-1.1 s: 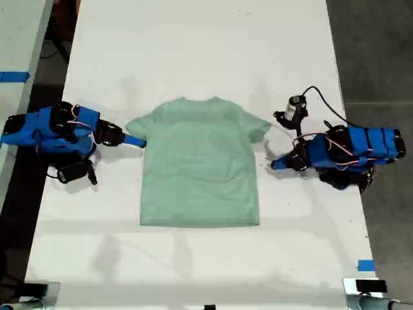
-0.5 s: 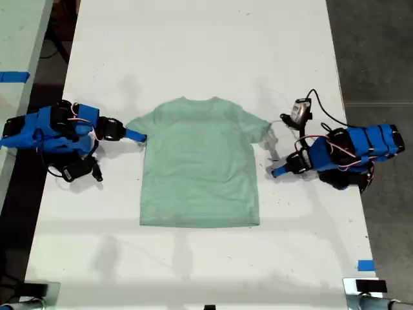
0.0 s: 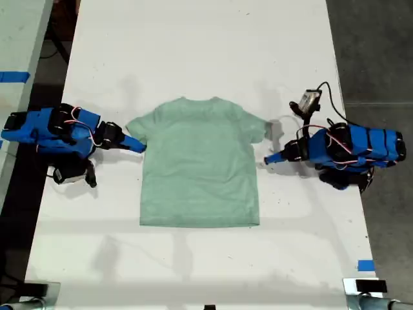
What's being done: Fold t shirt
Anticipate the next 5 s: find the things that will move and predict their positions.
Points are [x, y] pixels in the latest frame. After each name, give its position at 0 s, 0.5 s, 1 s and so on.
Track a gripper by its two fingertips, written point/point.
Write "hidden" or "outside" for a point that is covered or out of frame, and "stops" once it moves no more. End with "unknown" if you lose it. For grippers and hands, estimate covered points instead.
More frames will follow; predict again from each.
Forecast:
robot's left gripper: [144, 151]/[145, 150] [148, 117]/[150, 115] [148, 117]/[150, 116] [147, 118]/[149, 117] [144, 116]/[146, 115] [144, 115]/[146, 114] [143, 114]/[144, 114] [136, 106]/[136, 106] [143, 118]/[143, 118] stops
robot's right gripper: [274, 161]/[269, 161] [282, 119]/[268, 116] [275, 125]/[264, 123] [268, 112]/[267, 112] [221, 127]/[216, 128] [257, 108]/[251, 108] [277, 162]/[277, 162] [278, 153]/[277, 153] stops

